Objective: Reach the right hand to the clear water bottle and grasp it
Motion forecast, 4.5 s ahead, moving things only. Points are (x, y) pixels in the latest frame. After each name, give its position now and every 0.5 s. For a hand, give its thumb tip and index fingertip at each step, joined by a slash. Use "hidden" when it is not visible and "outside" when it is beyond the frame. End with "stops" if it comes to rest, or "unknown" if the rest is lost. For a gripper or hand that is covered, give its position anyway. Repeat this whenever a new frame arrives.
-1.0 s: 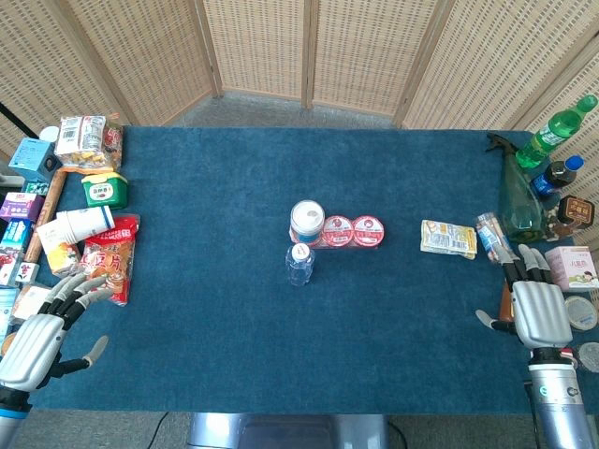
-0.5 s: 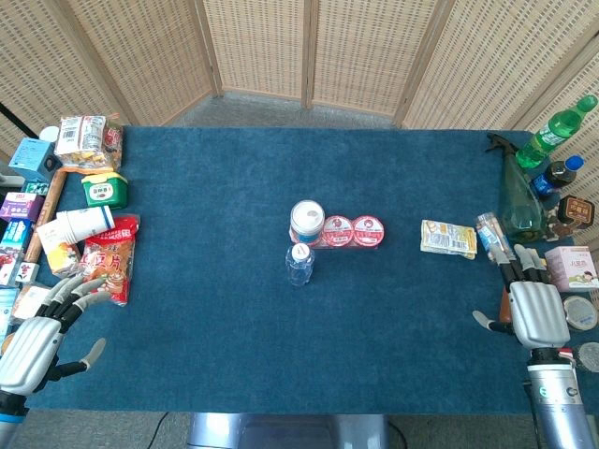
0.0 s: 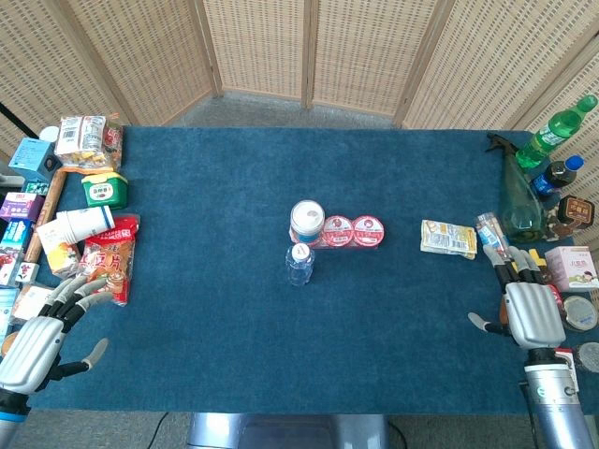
clear water bottle: (299, 265) (299, 265) (299, 265) (299, 265) (299, 265) (299, 265) (298, 266) (297, 268) (298, 275) (300, 281)
left robot hand: (106, 340)/(112, 296) (107, 340)/(113, 296) (105, 339)/(111, 295) (99, 339)/(105, 294) (93, 340)/(98, 295) (89, 340)/(95, 296) (86, 340)/(91, 296) (82, 341)/(86, 296) (78, 342)/(83, 296) (75, 342)/(81, 297)
right robot hand: (470, 314)/(485, 247) (437, 312)/(450, 243) (389, 315)/(390, 244) (347, 311)/(339, 241) (326, 302)/(316, 232) (316, 301)/(304, 233) (306, 304)/(293, 236) (297, 304)/(285, 238) (291, 297)/(283, 245) (287, 289)/(284, 256)

